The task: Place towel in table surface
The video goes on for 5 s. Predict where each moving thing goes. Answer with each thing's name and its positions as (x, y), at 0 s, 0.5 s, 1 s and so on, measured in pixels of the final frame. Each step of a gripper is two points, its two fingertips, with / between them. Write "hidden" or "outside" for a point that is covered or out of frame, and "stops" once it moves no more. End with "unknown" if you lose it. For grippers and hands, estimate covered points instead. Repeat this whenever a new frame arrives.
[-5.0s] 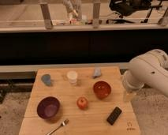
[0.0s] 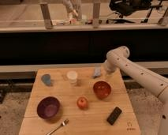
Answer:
robot's right gripper: (107, 80)/(102, 65) (105, 80)/(100, 66) (104, 81)/(99, 67) (104, 81)/(98, 68) (103, 82)/(97, 69) (102, 82)/(96, 69) (103, 79)/(97, 66) (103, 78)/(97, 65) (105, 77)/(95, 66) (106, 77)/(95, 67) (104, 79)/(94, 70)

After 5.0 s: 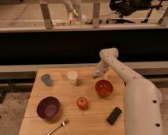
small gray-blue towel: (97, 73) (96, 74) (95, 75) (95, 76) (94, 77) (93, 78) (92, 79) (91, 80) (91, 81) (90, 82) (89, 83)
robot's right gripper: (104, 79)/(94, 70) (103, 80)/(93, 70) (100, 79)/(94, 73) (98, 76)/(97, 75) (98, 75)/(96, 73) (97, 74)/(94, 71) (96, 73)/(94, 72) (94, 74)/(93, 72) (92, 74)/(91, 73) (91, 76)/(89, 74) (90, 77)/(88, 76)

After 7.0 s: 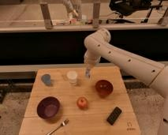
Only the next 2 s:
small gray-blue towel: (88, 73) (89, 75) (90, 78) (91, 82) (91, 82)
robot's right gripper: (89, 68)/(88, 67) (90, 68)/(89, 68) (91, 72)/(90, 71) (93, 75)/(92, 75) (92, 78)/(91, 78)

